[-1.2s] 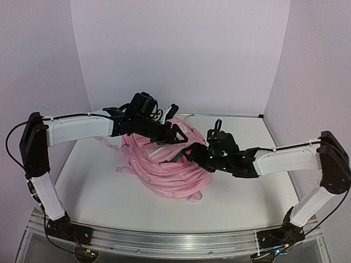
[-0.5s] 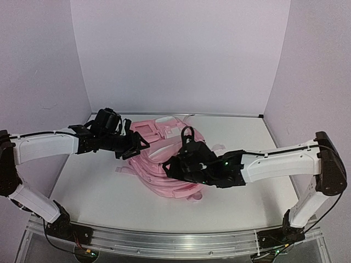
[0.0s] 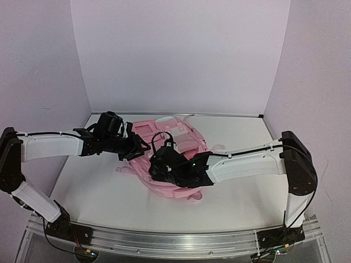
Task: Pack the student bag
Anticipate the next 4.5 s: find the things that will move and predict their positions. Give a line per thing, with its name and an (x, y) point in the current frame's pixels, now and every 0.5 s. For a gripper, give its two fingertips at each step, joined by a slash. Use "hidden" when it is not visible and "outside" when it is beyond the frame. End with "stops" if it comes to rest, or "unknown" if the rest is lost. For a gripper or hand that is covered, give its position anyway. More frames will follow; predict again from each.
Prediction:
robot's left gripper: (144, 153)/(150, 148) (145, 161)/(151, 157) (152, 159)/(153, 158) (138, 153)/(146, 152) (161, 139)/(176, 152) (180, 154)/(184, 160) (182, 157)/(183, 158) (179, 159)/(180, 160) (169, 160)/(179, 171) (112, 135)/(129, 133)
robot's right gripper: (154, 169)/(163, 170) (161, 171)/(161, 171) (181, 166)/(182, 166) (197, 155)/(197, 155) (190, 158)/(190, 158) (191, 158)/(191, 158) (198, 155)/(198, 155) (199, 150)/(199, 150) (205, 137)/(215, 135) (241, 134)/(258, 140)

